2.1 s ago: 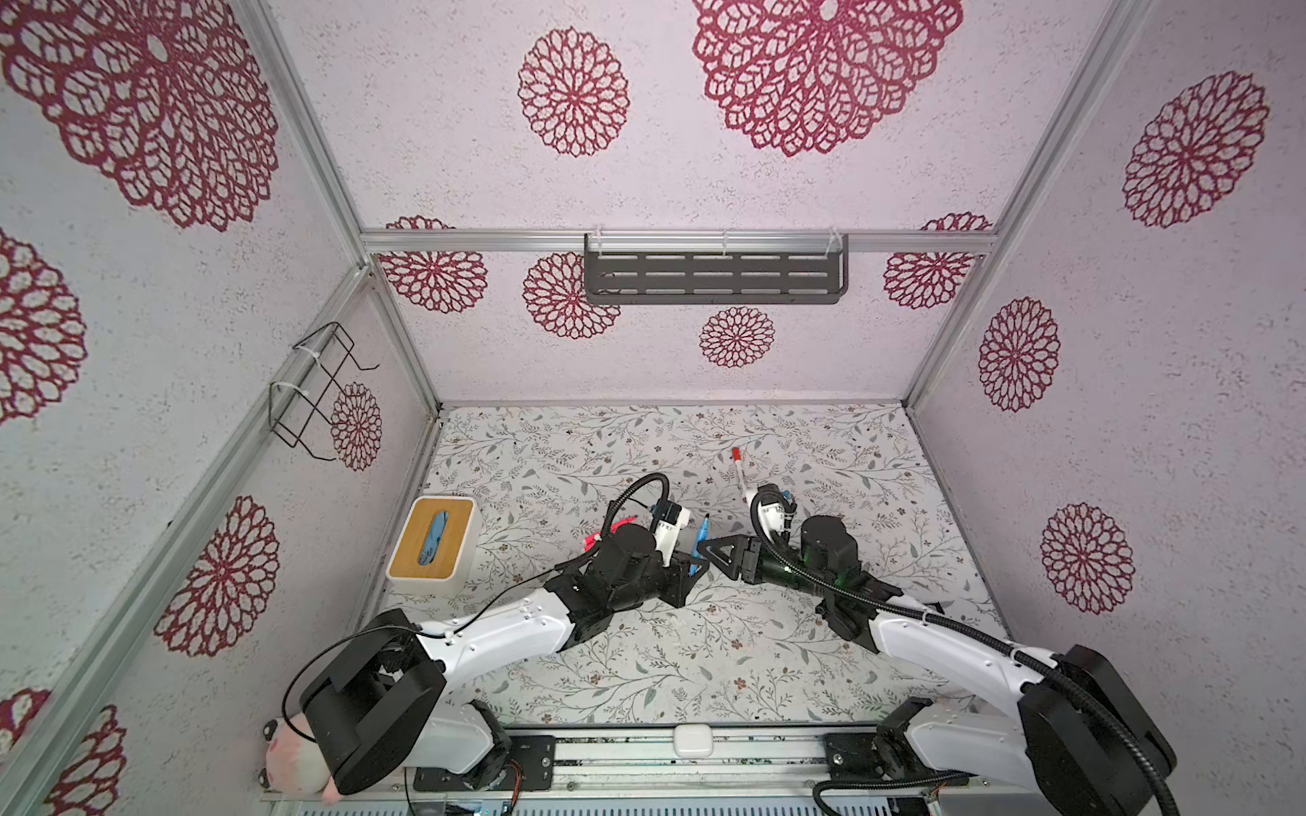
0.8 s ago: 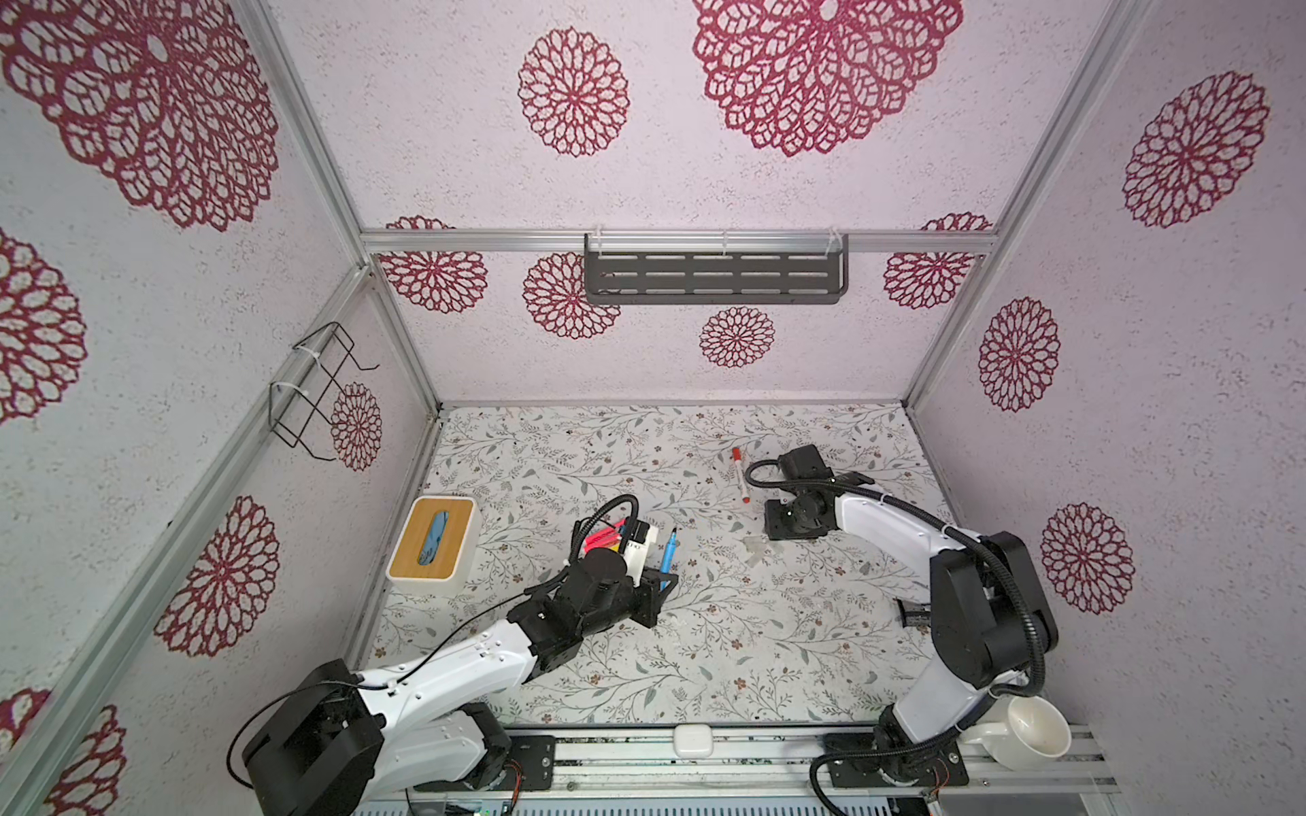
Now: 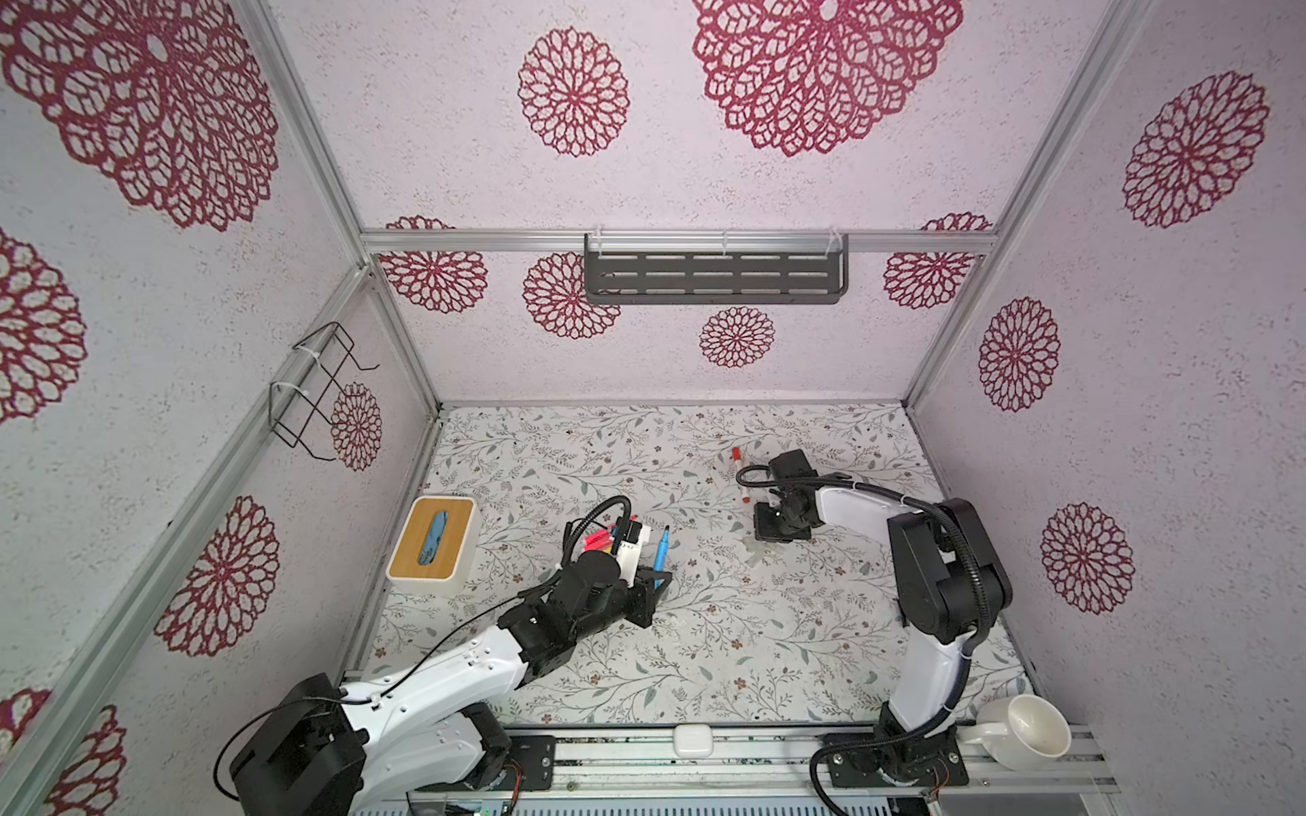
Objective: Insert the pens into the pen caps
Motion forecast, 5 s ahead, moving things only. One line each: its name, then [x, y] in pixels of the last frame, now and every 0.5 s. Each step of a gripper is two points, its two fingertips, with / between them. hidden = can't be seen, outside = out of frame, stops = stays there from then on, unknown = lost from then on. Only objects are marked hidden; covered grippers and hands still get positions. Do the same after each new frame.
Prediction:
robot's left gripper: [662, 575]/[670, 578] [662, 575]/[669, 578] [662, 575]/[669, 578] [662, 575]/[669, 578] [662, 575]/[669, 578] [662, 577]/[669, 580] [660, 577]/[668, 580] [658, 579]/[666, 582] [658, 579]/[665, 581] [671, 578]/[678, 582] [710, 574]/[717, 578]
robot's right gripper: [763, 534]/[765, 534] [774, 557]/[775, 558] [769, 544]/[788, 548] [804, 551]/[825, 565] [810, 573]/[832, 588] [810, 581]/[831, 595] [810, 587]/[827, 598] [813, 586]/[824, 593] [813, 583]/[820, 587] [764, 518]/[768, 520] [748, 489]/[749, 489]

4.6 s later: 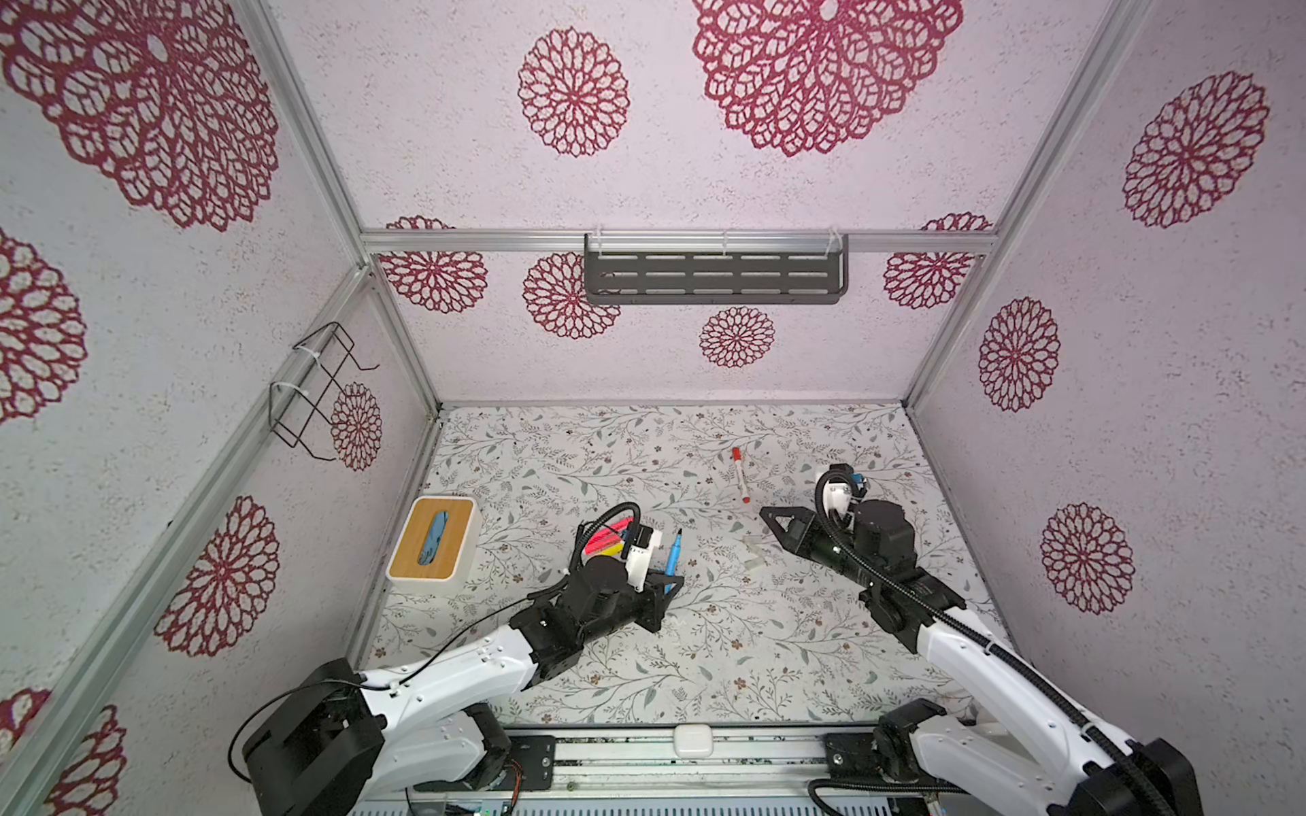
blue pen: [673, 559] [686, 557] [699, 555] [712, 553] [711, 551] [709, 550] [708, 549] [706, 551] [706, 551] [702, 563] [700, 572]
clear pen cap: [761, 512] [748, 509] [735, 507] [722, 504] [720, 506] [718, 509] [711, 507] [700, 499] [702, 508] [702, 521] [704, 532]
robot's left gripper: [675, 579]/[682, 582] [712, 574]/[719, 579] [714, 575]/[721, 579] [716, 570]/[723, 574] [716, 569]/[722, 573] [716, 564]/[723, 569] [719, 559]/[725, 564] [717, 559]/[723, 565] [717, 561]/[723, 566] [714, 571]/[719, 576] [711, 580]/[716, 585]
robot's right gripper: [763, 511]/[767, 513] [743, 491]/[745, 490] [727, 498]/[728, 497] [722, 502]/[724, 501] [716, 513]/[717, 513] [713, 528]/[716, 521] [722, 523]/[727, 511] [699, 488]/[705, 477] [693, 503]/[694, 499] [691, 520]/[693, 516] [691, 532]/[693, 528]

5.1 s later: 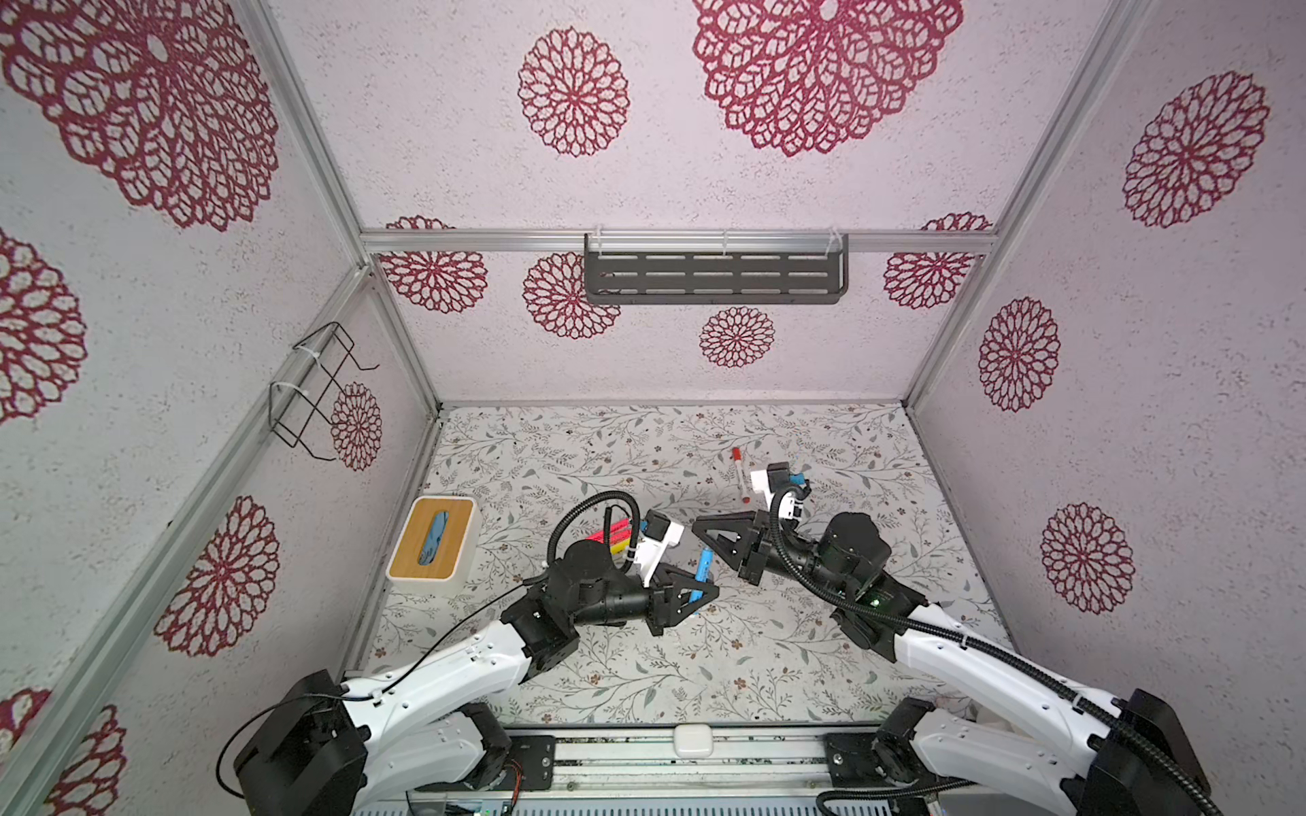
blue pen: [700, 573] [689, 580] [679, 587] [675, 592] [671, 590] [665, 564] [660, 532] [663, 530] [670, 539] [672, 541] [676, 554]
clear pen cap: [704, 534] [689, 540] [679, 546] [684, 552] [685, 553] [675, 522] [663, 485] [665, 484] [674, 494] [677, 496] [682, 509]
robot's left gripper: [711, 582]/[716, 586] [703, 583]/[706, 587] [693, 585]/[697, 588] [690, 584]/[690, 588] [688, 582]/[687, 587] [680, 553]/[681, 558] [673, 523]/[674, 528] [679, 525]/[682, 530] [687, 532]/[690, 537] [688, 532]/[691, 537] [691, 543]/[693, 548]
robot's right gripper: [691, 532]/[693, 529] [674, 535]/[676, 531] [661, 540]/[665, 537] [666, 546]/[669, 542] [665, 548]/[668, 544] [655, 560]/[664, 543] [679, 574]/[689, 550] [692, 502]/[705, 482] [659, 480]/[672, 466] [659, 482]/[662, 478] [665, 499]/[669, 496]

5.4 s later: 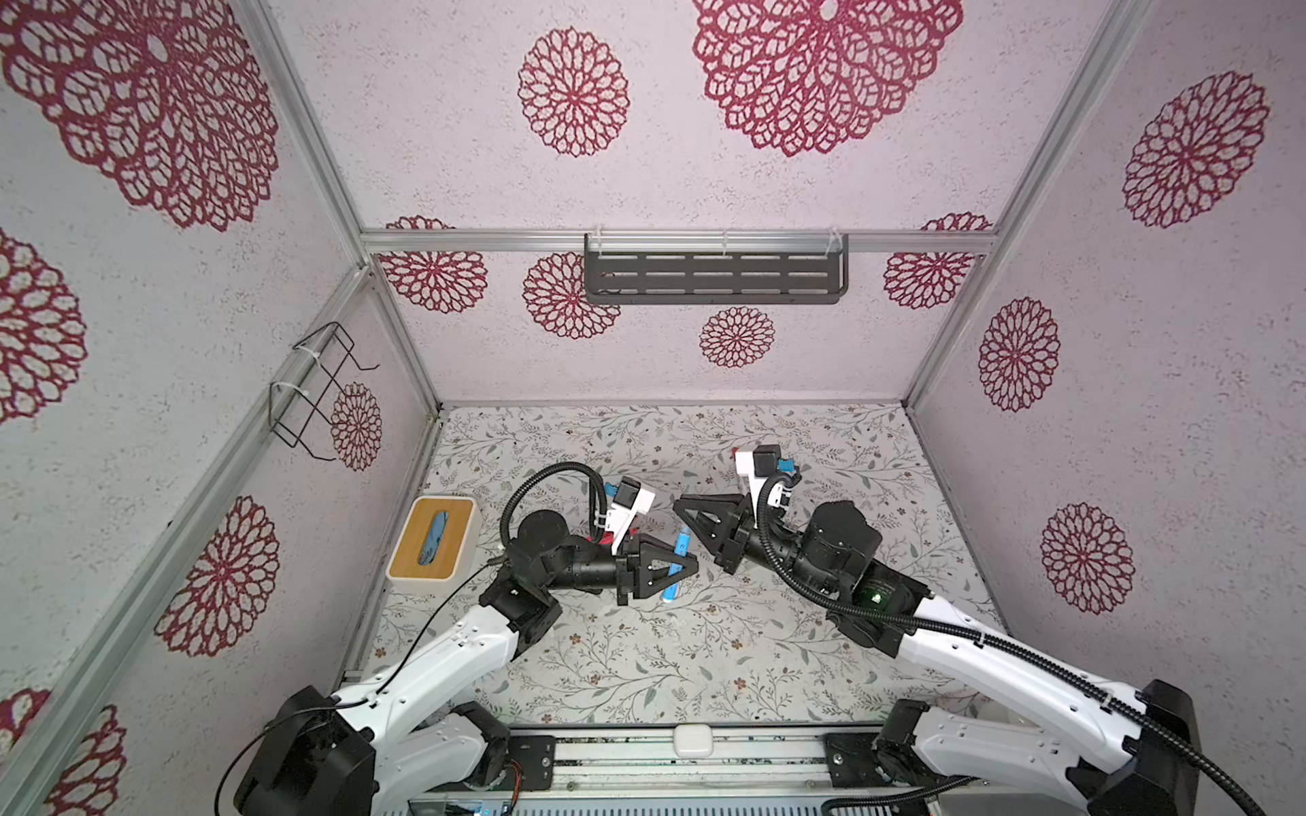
blue pen: [678, 565] [677, 558] [676, 551] [675, 545] [676, 542] [719, 498] [722, 488] [722, 489] [734, 485] stops
robot's left gripper: [693, 556]/[694, 561] [687, 528]/[690, 532] [688, 534]/[693, 539] [688, 536]/[694, 540] [682, 533]/[696, 542] [641, 545]/[672, 556] [627, 553]/[659, 562] [623, 555]/[655, 563] [620, 554]/[652, 562] [613, 552]/[646, 560] [608, 557]/[641, 565]
robot's right gripper: [671, 513]/[675, 509] [685, 526]/[702, 511] [685, 515]/[701, 504] [672, 517]/[684, 509] [668, 520]/[672, 517] [718, 472]/[724, 472] [716, 464]/[722, 464] [714, 469]/[720, 468] [725, 465]/[737, 463] [709, 457]/[723, 453] [701, 467]/[715, 464]

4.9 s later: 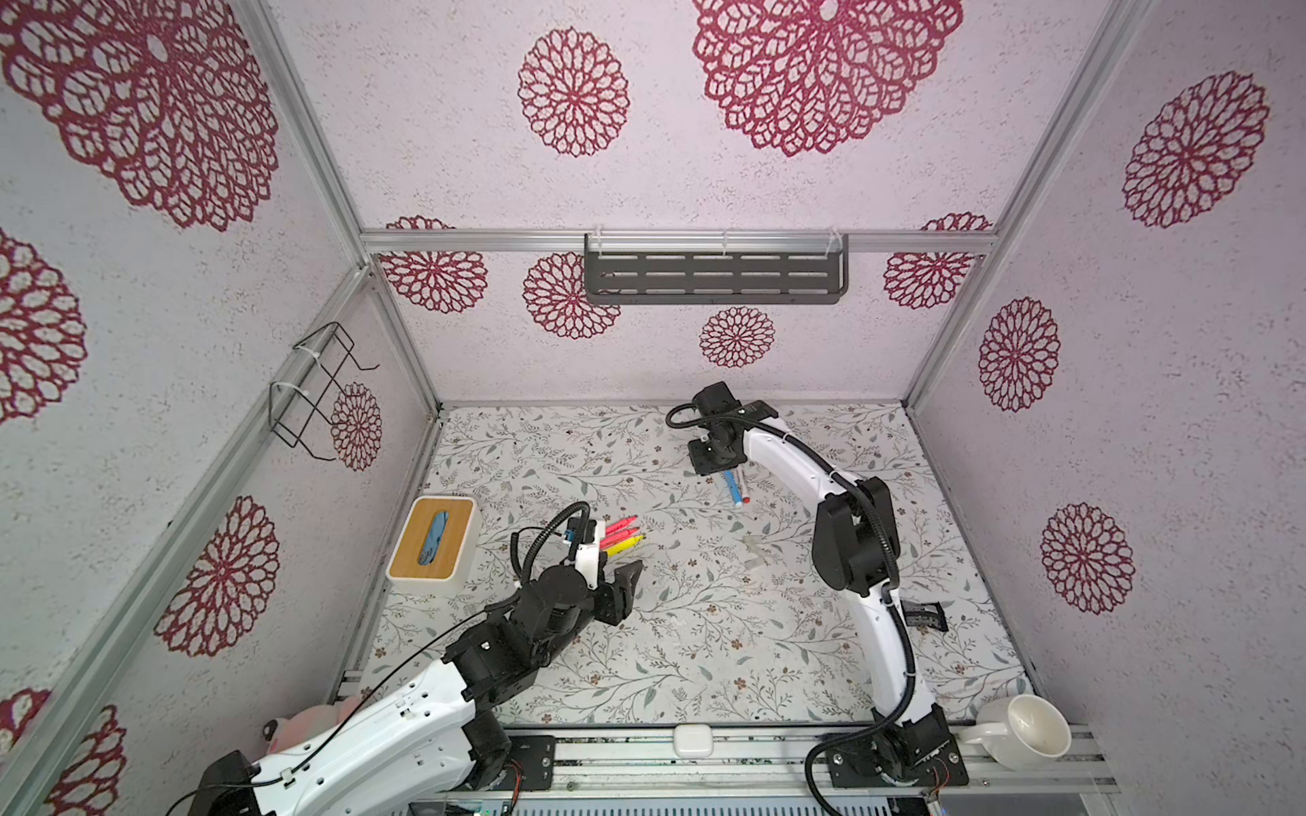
robot's left gripper: [608, 557]/[641, 565] [605, 556]/[638, 564] [604, 555]/[637, 563] [603, 555]/[636, 563] [602, 556]/[635, 564] [601, 558]/[637, 565] [585, 543]/[618, 541] [596, 533]/[625, 534] [598, 541]/[626, 543] [601, 547]/[628, 549] [606, 548]/[630, 550]
robot's right gripper: [700, 464]/[714, 461] [706, 483]/[719, 481] [712, 479]/[726, 477] [715, 478]/[729, 477] [713, 476]/[727, 474] [690, 403]/[710, 400] [713, 520]/[733, 510] [737, 566]/[757, 555] [741, 570]/[760, 560] stops

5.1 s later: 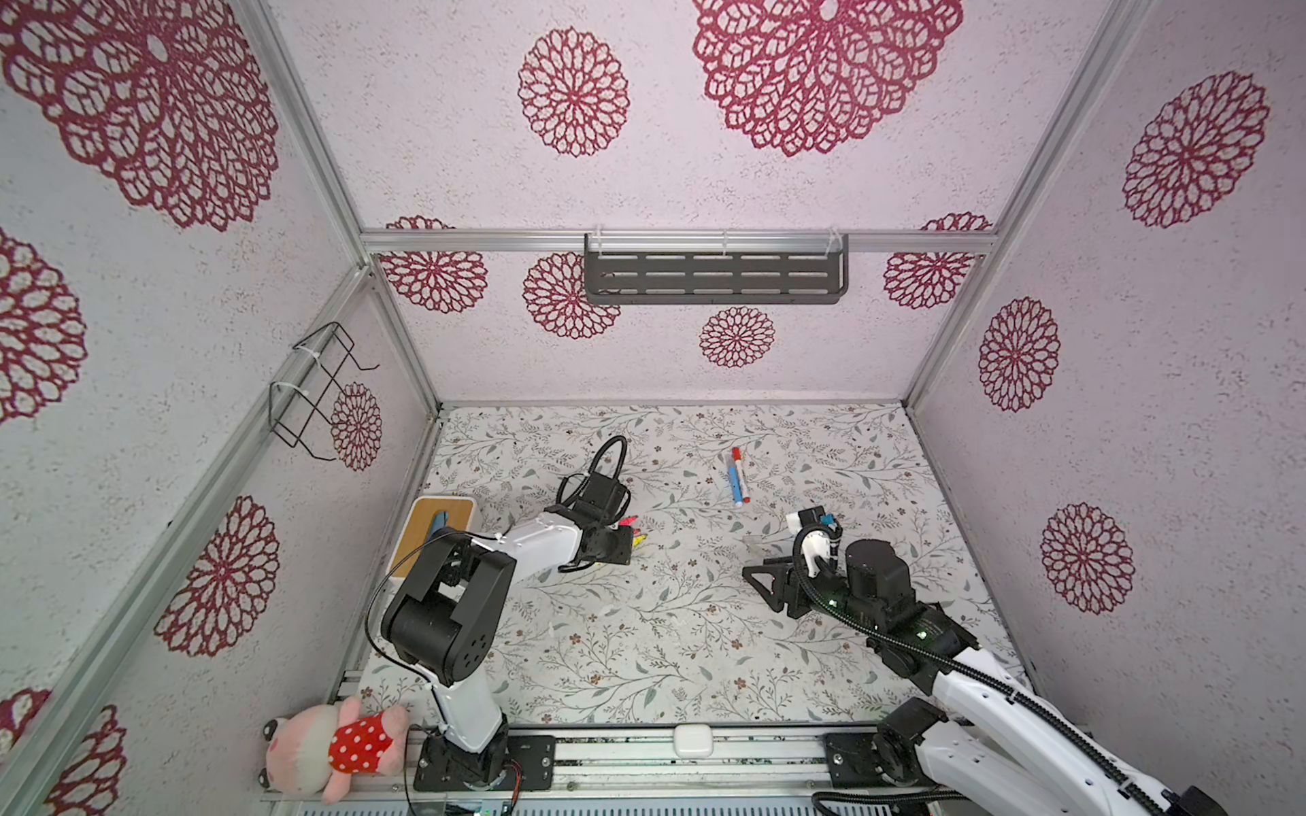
yellow pen: [620, 547] [631, 557] [631, 557] hidden hidden [682, 565] stops
robot's left gripper: [607, 548]/[631, 551] [622, 559]/[643, 563] [621, 562]/[641, 565] [624, 568]/[632, 570] [648, 587]/[655, 589] [665, 585]/[672, 587] [672, 584]/[680, 587] [668, 589]/[676, 591] [669, 581]/[676, 583] [669, 579]/[677, 581] [658, 562]/[680, 569]
robot's right gripper: [743, 572]/[762, 565] [742, 570]/[761, 562] [742, 569]/[761, 562] [746, 565]/[765, 558] [761, 575]/[779, 570] [754, 579]/[775, 579] [710, 572]/[727, 573] [685, 555]/[700, 556] [673, 541]/[689, 542] [673, 548]/[676, 549] [673, 544]/[676, 544]

